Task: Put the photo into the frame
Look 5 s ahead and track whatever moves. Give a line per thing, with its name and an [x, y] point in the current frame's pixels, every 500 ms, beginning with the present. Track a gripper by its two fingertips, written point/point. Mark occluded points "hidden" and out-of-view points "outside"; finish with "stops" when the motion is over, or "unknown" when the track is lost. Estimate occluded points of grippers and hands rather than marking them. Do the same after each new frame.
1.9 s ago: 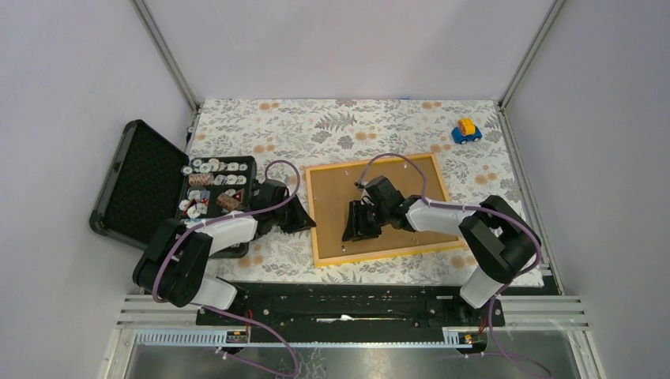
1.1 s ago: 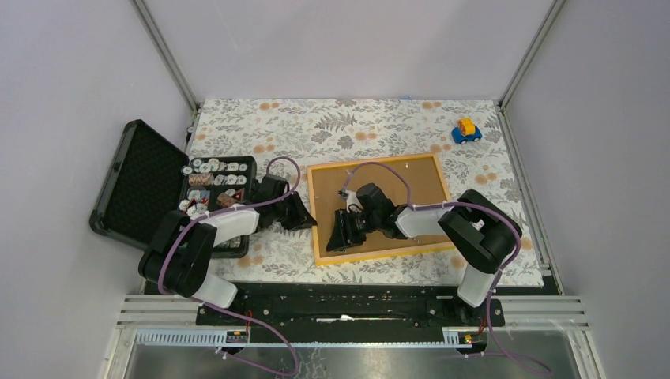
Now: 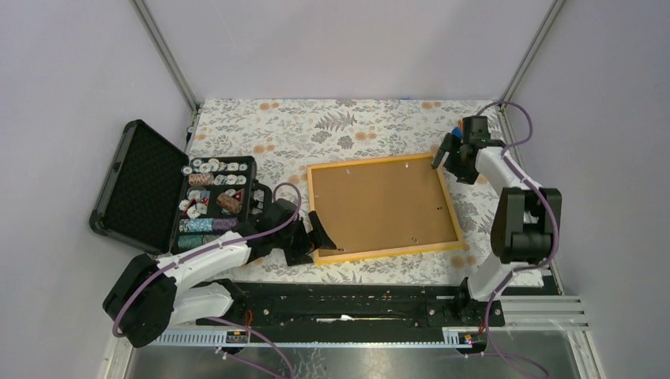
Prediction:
yellow wooden picture frame: [380, 206] [380, 206] [378, 194] stops
robot's left gripper: [313, 260]/[335, 247] [325, 273]/[342, 252] [317, 232]/[330, 215] [316, 191]/[325, 185] [317, 189]/[330, 182] [301, 169]/[308, 160] [304, 177]/[310, 170] [308, 176]/[313, 169] [309, 176]/[314, 169] [310, 175]/[321, 160] [314, 178]/[328, 162]
robot's right gripper: [434, 168]/[457, 179] [438, 186]/[452, 194] [439, 205]/[444, 209] [423, 234]/[426, 239] [408, 219]/[425, 230] [358, 168]/[371, 174] [327, 165]/[332, 168] [317, 171]/[320, 173] [314, 173]/[318, 175] [339, 169]/[357, 172] [359, 228]/[375, 231]

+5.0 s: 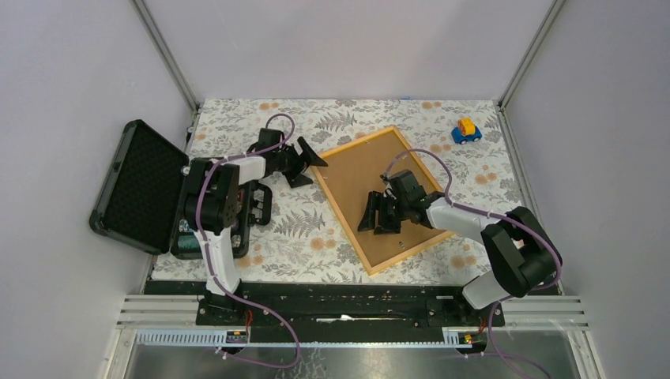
robot's left gripper: [313, 181]/[327, 165] [326, 208]/[340, 191] [332, 211]/[344, 193] [332, 210]/[346, 192] [326, 206]/[343, 191] [324, 210]/[343, 197] [335, 207]/[355, 196] [333, 177]/[354, 167] [315, 198]/[339, 191] [316, 199]/[338, 190] [308, 211]/[330, 200]
robot's right gripper: [358, 229]/[373, 232] [349, 225]/[360, 228] [339, 224]/[348, 228] [338, 224]/[348, 227] [362, 193]/[384, 197] [440, 178]/[462, 195] [435, 187]/[456, 203] [423, 207]/[439, 222] [425, 208]/[444, 225] [397, 199]/[420, 208] [373, 201]/[398, 207]

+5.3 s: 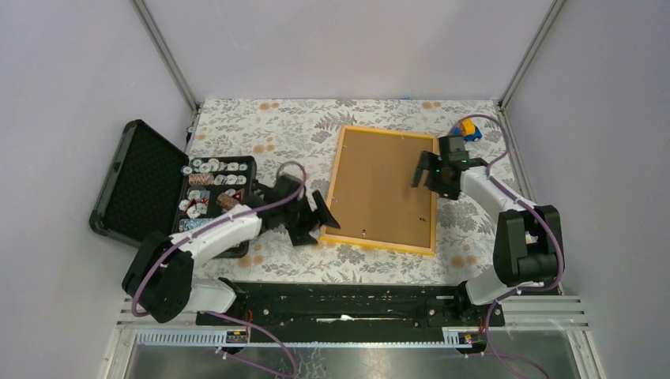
robot's left gripper: [318, 242]/[339, 227] [333, 251]/[349, 235] [335, 225]/[349, 213] [313, 207]/[329, 196] [314, 200]/[329, 189] stops
robot's right gripper: [413, 186]/[439, 195] [426, 205]/[441, 212] [426, 214]/[431, 217] [400, 232]/[405, 235] [391, 220]/[413, 227] [351, 205]/[363, 207] [332, 192]/[340, 194] [325, 203]/[333, 204] [328, 206]/[336, 206] [327, 214]/[336, 215] [330, 216]/[340, 218]

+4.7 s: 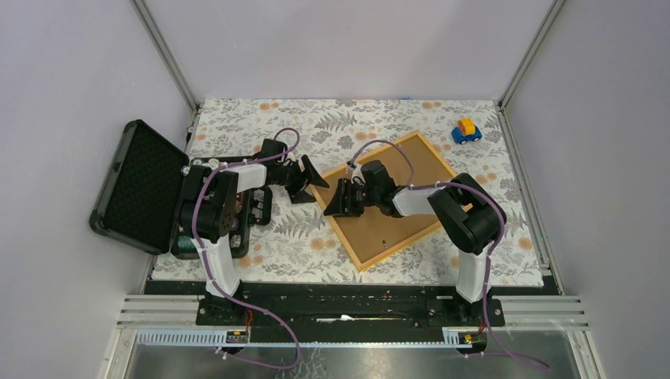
robot's left gripper: [316, 200]/[329, 186] [316, 200]/[329, 186] [316, 200]/[329, 186] [315, 200]/[328, 185] [311, 211]/[328, 198] [330, 235]/[342, 230] [334, 219]/[337, 219] [315, 194]/[319, 195] [287, 195]/[312, 195] [311, 249]/[327, 230] [320, 226]/[330, 210]
robot's right gripper: [325, 213]/[334, 215] [329, 215]/[340, 216] [324, 211]/[334, 213] [317, 208]/[330, 211] [369, 205]/[396, 205] [380, 218]/[408, 216] [382, 219]/[409, 217] [374, 235]/[398, 233] [368, 234]/[391, 232] [365, 232]/[389, 230] [358, 235]/[381, 234]

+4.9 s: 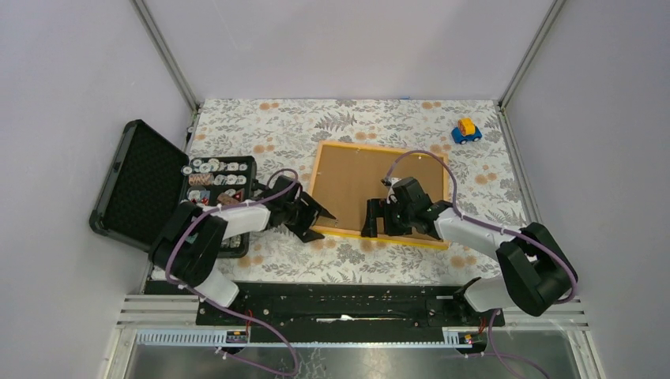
yellow wooden picture frame: [380, 191] [391, 199] [392, 206] [392, 206] [392, 206] [392, 206] [392, 206] [392, 206] [392, 206] [392, 201] [390, 189]
robot's left gripper: [323, 235]/[333, 217] [318, 201]/[326, 192] [320, 196]/[323, 192] [321, 196]/[324, 192] [320, 196]/[324, 192] [320, 196]/[324, 192] [320, 195]/[323, 191] [311, 199]/[323, 185] [333, 227]/[345, 216] [342, 215]/[347, 211] [337, 195]/[341, 193]
robot's right gripper: [362, 235]/[385, 233] [338, 241]/[359, 239] [322, 207]/[342, 205] [321, 193]/[338, 192] [320, 195]/[335, 195] [317, 201]/[332, 202] [315, 199]/[331, 201] [354, 197]/[375, 196] [365, 222]/[387, 221] [366, 224]/[387, 223] [356, 228]/[375, 228]

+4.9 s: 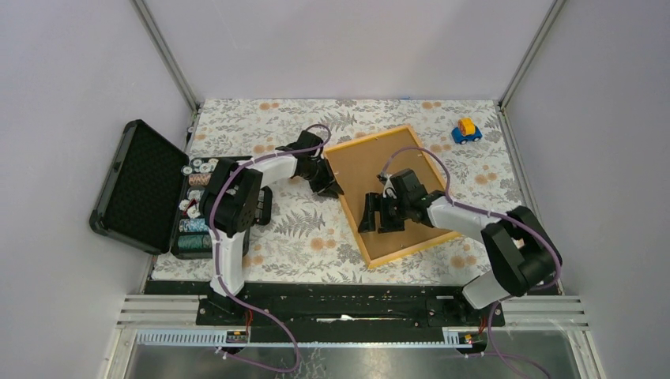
robot's left gripper: [337, 195]/[341, 193] [334, 195]/[338, 192] [334, 195]/[338, 192] [334, 195]/[338, 192] [332, 195]/[335, 192] [330, 192]/[333, 190] [312, 190]/[333, 178] [323, 224]/[342, 219] [337, 245]/[344, 245] [327, 212]/[329, 212] [312, 216]/[334, 217]
robot's right gripper: [359, 230]/[377, 230] [342, 214]/[360, 215] [340, 222]/[358, 221] [339, 225]/[357, 225] [331, 226]/[348, 226] [325, 221]/[342, 223] [339, 215]/[361, 213] [373, 214]/[400, 212] [381, 215]/[408, 214] [382, 217]/[409, 216] [375, 235]/[400, 232]

